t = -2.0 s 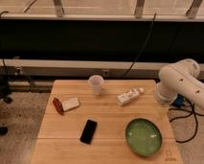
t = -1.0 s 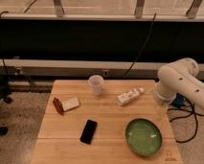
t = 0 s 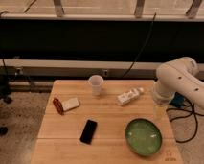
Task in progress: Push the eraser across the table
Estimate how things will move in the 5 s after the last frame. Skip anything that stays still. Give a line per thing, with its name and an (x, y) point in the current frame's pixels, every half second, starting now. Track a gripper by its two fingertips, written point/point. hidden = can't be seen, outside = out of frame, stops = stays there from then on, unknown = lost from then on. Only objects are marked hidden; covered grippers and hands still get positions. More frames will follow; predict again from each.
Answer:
robot's right gripper: (156, 119)/(149, 96) (155, 119)/(147, 96) (154, 120)/(147, 96) (153, 120)/(146, 97) (152, 120)/(144, 97) (151, 121)/(143, 97) (151, 121)/(142, 98) (150, 122)/(141, 98) (149, 122)/(139, 99) (148, 123)/(138, 100) (147, 124)/(137, 101)

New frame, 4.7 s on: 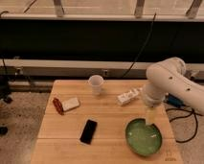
robot's right gripper: (147, 123)/(138, 100) (146, 124)/(136, 101) (145, 125)/(135, 102) (143, 126)/(133, 103) (142, 127)/(132, 104) (141, 128)/(130, 105) (139, 129)/(129, 105) (139, 129)/(128, 106) (136, 130)/(126, 107) (135, 130)/(124, 107) (134, 130)/(123, 108)

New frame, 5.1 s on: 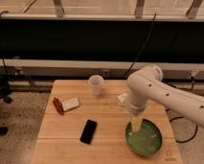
robot's right gripper: (134, 130)/(123, 108) (133, 130)/(121, 108) (131, 130)/(120, 108) (130, 131)/(118, 108) (129, 131)/(117, 108) (128, 131)/(116, 109) (127, 130)/(115, 109) (126, 130)/(113, 109) (125, 130)/(112, 109) (124, 130)/(111, 109) (123, 130)/(110, 109)

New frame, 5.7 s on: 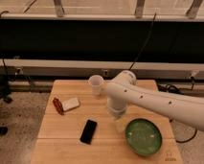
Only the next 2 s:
robot's right gripper: (119, 131)/(106, 111) (114, 130)/(106, 116) (107, 126)/(106, 123) (102, 128)/(101, 127) (99, 131)/(98, 130)

